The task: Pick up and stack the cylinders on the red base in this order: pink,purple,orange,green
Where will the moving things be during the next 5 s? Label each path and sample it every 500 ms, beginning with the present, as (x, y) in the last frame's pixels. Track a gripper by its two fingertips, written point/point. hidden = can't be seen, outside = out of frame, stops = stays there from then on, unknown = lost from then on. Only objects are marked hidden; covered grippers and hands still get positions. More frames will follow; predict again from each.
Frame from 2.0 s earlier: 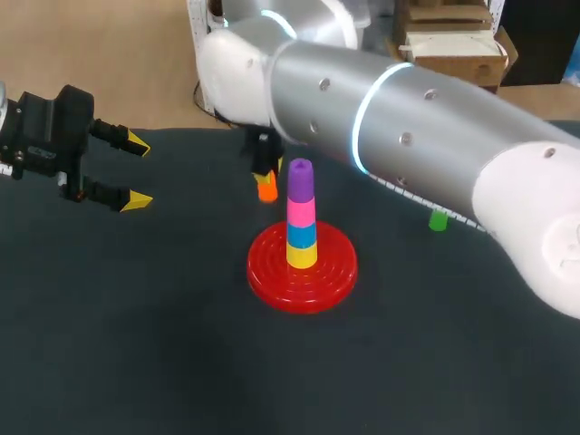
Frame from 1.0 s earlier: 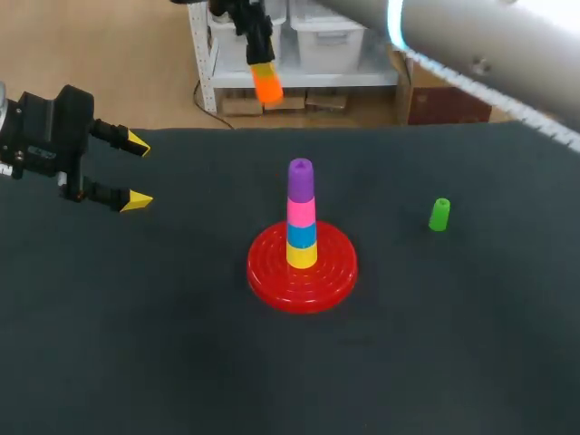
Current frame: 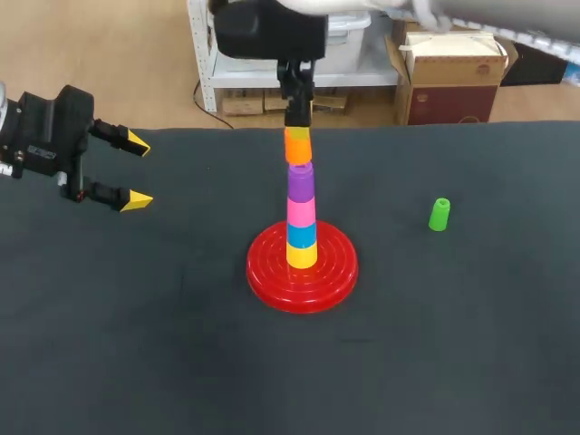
robot's right gripper: (301, 138)/(303, 124) (296, 137)/(299, 123) (311, 141)/(313, 128) (307, 137)/(309, 125) (303, 140)/(305, 129) (303, 139)/(304, 127) (305, 145)/(307, 133) (297, 146)/(299, 134) (297, 155)/(299, 143) (326, 126)/(343, 90) (415, 186)/(456, 152)

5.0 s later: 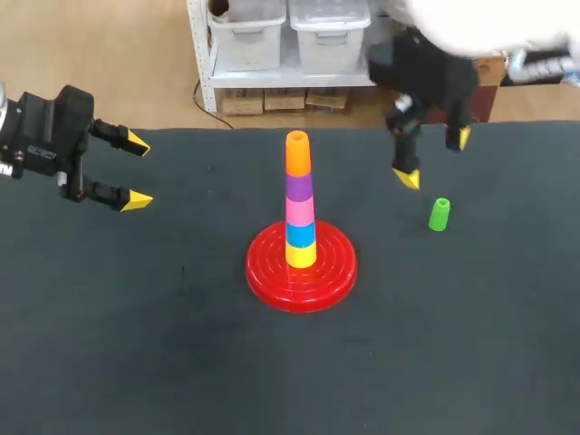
green cylinder: (440, 215) (440, 215) (440, 215) (440, 215) (440, 215) (440, 215) (440, 215) (440, 215) (440, 215) (439, 203) (427, 144)
robot's right gripper: (415, 186)/(456, 152) (427, 188)/(462, 152) (425, 194)/(463, 160) (441, 196)/(492, 179) (440, 194)/(487, 178) (431, 209)/(477, 193) (427, 218)/(473, 203) (424, 211)/(469, 195) (430, 208)/(457, 200) (439, 208)/(451, 204) (430, 148)/(441, 142)

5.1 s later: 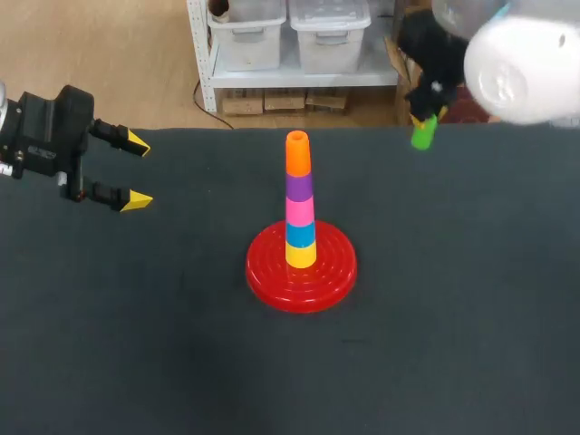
green cylinder: (424, 132) (367, 73) (330, 85) (330, 82) (333, 72) (324, 78) (307, 95) (301, 110) (302, 122) (307, 124) (303, 126)
robot's right gripper: (423, 128)/(434, 120) (367, 65)/(374, 52) (330, 76)/(328, 62) (330, 73)/(327, 59) (333, 63)/(332, 49) (323, 70)/(320, 55) (299, 85)/(293, 73) (291, 98)/(286, 86) (299, 115)/(294, 102) (304, 116)/(300, 104) (299, 119)/(296, 108)

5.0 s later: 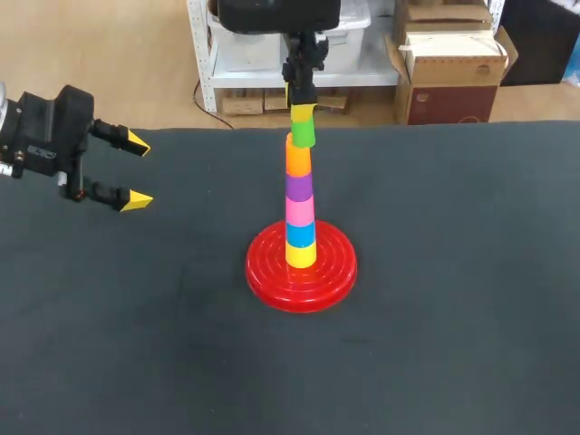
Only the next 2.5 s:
green cylinder: (303, 126) (299, 120) (298, 121) (300, 127) (299, 133) (297, 137)
robot's right gripper: (299, 119)/(296, 108) (294, 108)/(291, 97) (293, 119)/(290, 108) (296, 117)/(294, 106) (298, 128)/(297, 116) (294, 133)/(293, 121)

